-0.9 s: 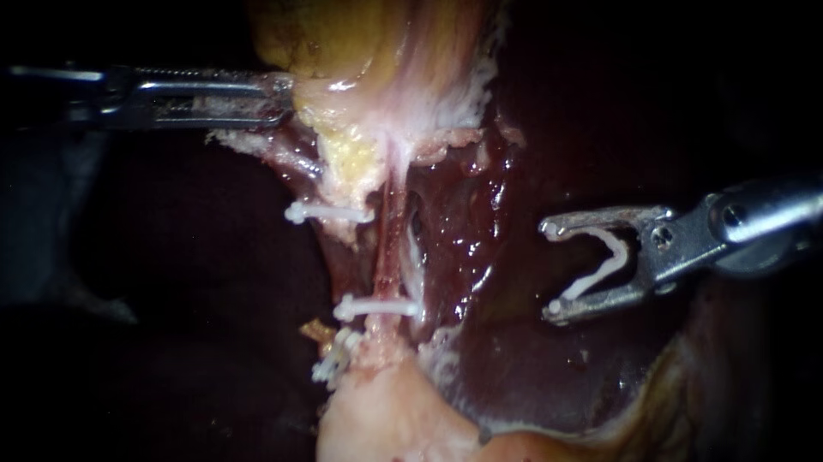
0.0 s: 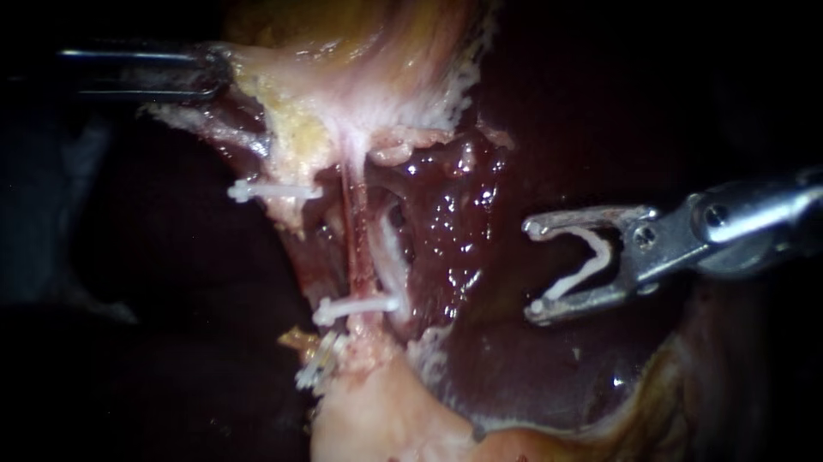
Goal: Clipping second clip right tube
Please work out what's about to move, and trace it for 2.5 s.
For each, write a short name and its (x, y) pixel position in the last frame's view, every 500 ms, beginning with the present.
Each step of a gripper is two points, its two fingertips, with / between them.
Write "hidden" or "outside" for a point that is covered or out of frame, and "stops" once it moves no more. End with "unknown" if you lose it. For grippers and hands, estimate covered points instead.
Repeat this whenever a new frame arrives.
white surgical clip: (577, 263) (469, 268) (397, 276) (354, 282) (341, 305) (331, 336)
thin red tube: (360, 240) (360, 240) (354, 241) (354, 241) (348, 248) (339, 263)
right gripper: (526, 226)/(527, 314) (426, 236)/(415, 314) (366, 249)/(345, 321) (318, 259)/(300, 321) (297, 281)/(286, 349) (278, 313)/(276, 384)

